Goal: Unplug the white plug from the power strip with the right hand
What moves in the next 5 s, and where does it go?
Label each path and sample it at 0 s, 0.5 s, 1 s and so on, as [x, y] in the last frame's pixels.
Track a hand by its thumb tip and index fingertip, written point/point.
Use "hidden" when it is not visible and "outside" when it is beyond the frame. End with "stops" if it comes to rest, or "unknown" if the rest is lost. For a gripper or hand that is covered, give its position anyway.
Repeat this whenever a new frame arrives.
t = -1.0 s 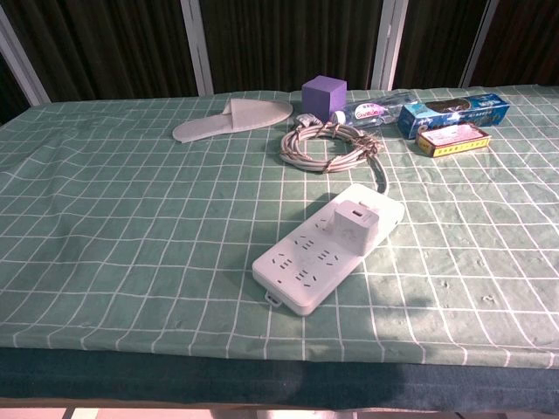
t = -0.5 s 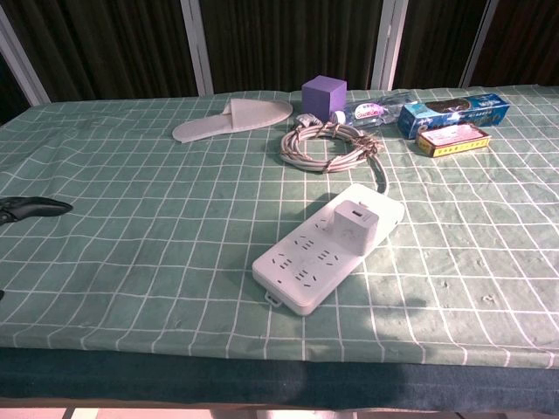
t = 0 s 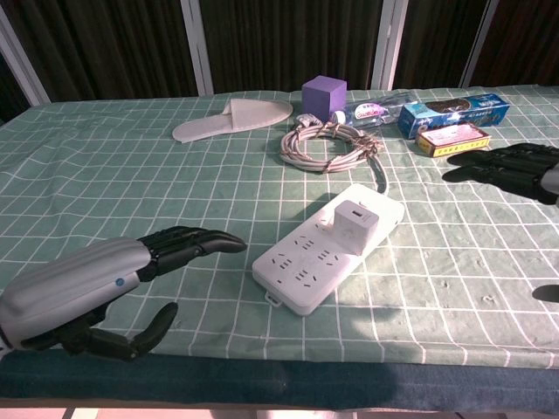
white plug: [355, 227] [355, 227] [356, 228] [359, 231] [360, 231] [361, 232] [361, 233] [364, 235] [368, 233] [395, 222] [458, 213]
white power strip: [328, 248] [328, 248] [329, 249] [334, 253] [334, 254] [335, 255] [335, 256] [337, 257] [341, 259] stops
left robot hand: [174, 305]/[245, 247] [257, 299]/[316, 251] [277, 314]/[333, 271] [280, 324]/[339, 281] [280, 326]/[340, 283] [280, 327]/[340, 285] [280, 327]/[340, 286] [280, 330]/[341, 290] [284, 332]/[347, 292] stops
right robot hand: [533, 294]/[443, 177] [446, 295]/[365, 196] [415, 290]/[340, 199] [391, 280]/[320, 201] [380, 270]/[331, 222] [371, 265]/[336, 229] [369, 264]/[337, 232] [371, 267]/[339, 234] [377, 264]/[344, 231] [403, 253]/[368, 218] [467, 243]/[427, 208]

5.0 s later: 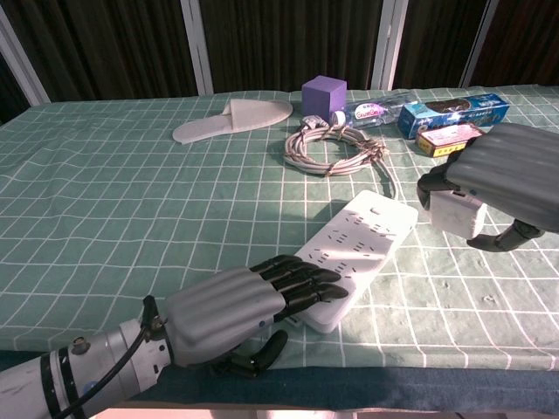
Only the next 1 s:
white plug: [458, 213] [530, 249] [501, 277]
left robot hand: [283, 333]/[348, 293] [273, 314]/[332, 265] [223, 263]/[278, 204]
right robot hand: [467, 243]/[427, 208] [543, 276]/[500, 245] [557, 275]/[469, 188]

